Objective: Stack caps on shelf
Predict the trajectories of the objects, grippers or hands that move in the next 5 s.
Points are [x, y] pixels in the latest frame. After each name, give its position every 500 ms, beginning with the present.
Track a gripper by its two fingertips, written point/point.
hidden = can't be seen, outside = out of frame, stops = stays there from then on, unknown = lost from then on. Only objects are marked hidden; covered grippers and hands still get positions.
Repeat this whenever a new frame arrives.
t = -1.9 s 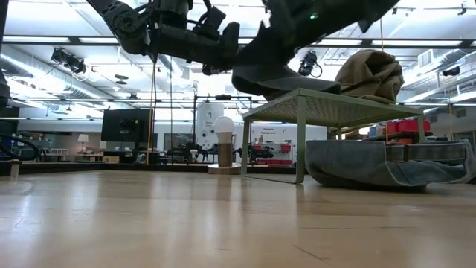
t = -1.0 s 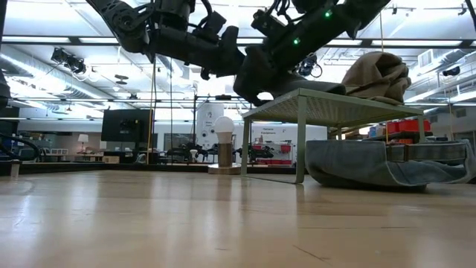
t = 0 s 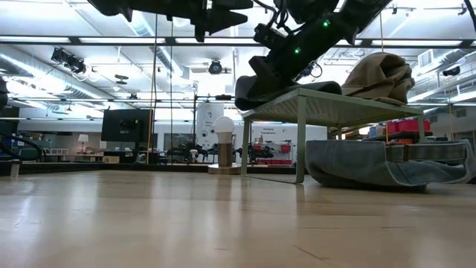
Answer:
light grey cap: [388, 164] [388, 164] [388, 164] [388, 164] [388, 164] [387, 166] [391, 156] [385, 133] [354, 122] [322, 111] [260, 99]
robot's left gripper: [248, 19]/[253, 5] [249, 5]/outside [258, 2]/outside [352, 39]/[365, 36] [373, 121]/[387, 125] [372, 155]/[383, 157] [387, 159]/[388, 158] [399, 57]/[399, 55] outside [289, 5]/[289, 4] [207, 22]/[207, 21]
robot's right gripper: [250, 94]/[251, 94] [243, 65]/[244, 66] outside/[281, 5] outside outside outside outside outside outside outside outside

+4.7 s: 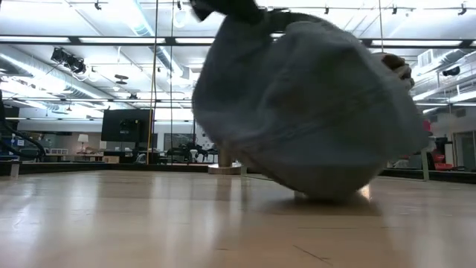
light grey cap: [309, 106] [228, 95] [181, 84] [189, 76] [191, 69] [186, 64] [181, 60] [182, 58] [189, 73] [207, 92] [232, 101]
robot's left gripper: [257, 19]/[257, 18] [183, 4]/[183, 2] [181, 1]/outside outside outside outside outside outside outside outside [221, 5]/outside
robot's right gripper: outside outside outside outside outside outside [253, 21]/[255, 7] [250, 14]/[250, 7] [250, 0]/outside outside [259, 1]/[258, 3]

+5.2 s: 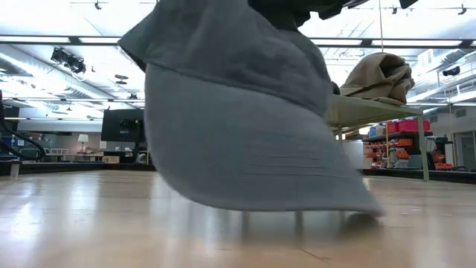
light grey cap: [242, 103] [251, 110] [221, 106] [192, 103] [188, 95] [220, 81] [236, 75] [247, 55] [258, 30] [282, 10] [306, 8]
robot's left gripper: [233, 1]/outside [246, 23]/outside [240, 4]/outside outside outside outside outside outside outside outside outside
robot's right gripper: outside/[257, 1] outside outside outside outside outside outside outside outside outside outside

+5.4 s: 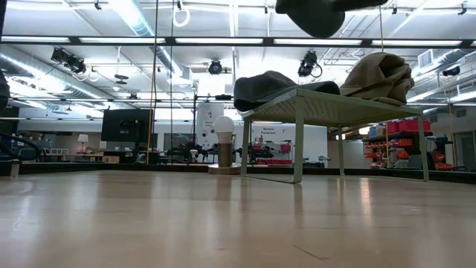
light grey cap: [310, 10] [307, 14] [311, 18] [310, 29] [301, 46] [296, 55] [295, 55] [286, 69] [284, 73] [284, 76] [282, 83]
robot's left gripper: outside outside outside outside [292, 10]/[292, 10] [286, 39]/[287, 38] [291, 32]/[292, 32] [275, 56]/[276, 56] [275, 56]/[275, 56] [275, 57]/[275, 57] [253, 72]/[253, 73]
robot's right gripper: [333, 8]/[332, 9] [312, 45]/[313, 45] [322, 33]/[324, 33] [330, 34]/[331, 34] [330, 44]/[331, 43] [322, 60]/[323, 60] [321, 63]/[323, 63] [315, 77]/[316, 77] [298, 39]/[298, 39] [295, 84]/[296, 85] [295, 90]/[296, 90]

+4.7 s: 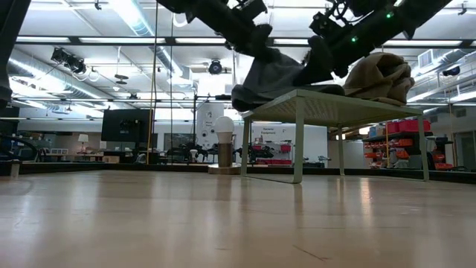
dark grey cap: [282, 93] [282, 94] [282, 94] [282, 93] [283, 92] [286, 86] [291, 80] [299, 81] [301, 81] [302, 81] [306, 82]
light grey cap: [283, 77] [282, 83] [283, 83] [283, 82] [283, 81] [285, 73] [289, 66] [299, 67] [302, 67] [304, 67] [310, 69]
robot's left gripper: [271, 59]/[272, 59] [252, 77]/[253, 78] [240, 49]/[247, 52] [203, 83]/[209, 83] [232, 109]/[233, 109] [265, 78]/[265, 78] [277, 63]/[277, 63] [278, 67]/[278, 67] [278, 67]/[278, 67] [280, 66]/[280, 66] [282, 65]/[282, 65]
robot's right gripper: [295, 89]/[296, 89] [295, 90]/[296, 91] [296, 91]/[297, 92] [296, 91]/[297, 92] [296, 89]/[296, 89] [293, 86]/[294, 86] [299, 74]/[299, 74] [296, 52]/[296, 53] [291, 26]/[292, 26] [276, 36]/[276, 36] [274, 46]/[275, 46]

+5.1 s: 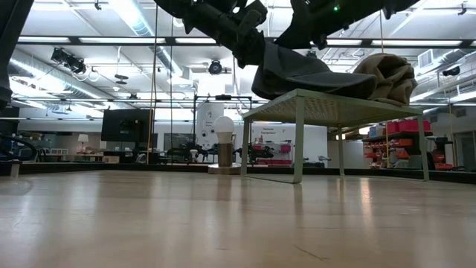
robot's left gripper: [282, 65]/[282, 64] [271, 59]/[272, 58] [255, 39]/[257, 35] [244, 16]/[244, 8] [219, 2]/outside [207, 8]/outside [146, 23]/[132, 7] [126, 10]/outside [114, 26]/[100, 12] [113, 33]/[101, 21] [124, 63]/[115, 54]
robot's right gripper: [274, 47]/[275, 48] [274, 49]/[275, 49] [276, 42]/[276, 43] outside [306, 8]/[306, 11] [336, 15]/[334, 18] [398, 22]/[394, 26] [445, 5]/[439, 8] [431, 22]/[426, 25] [430, 26]/[425, 29] [428, 36]/[423, 38]

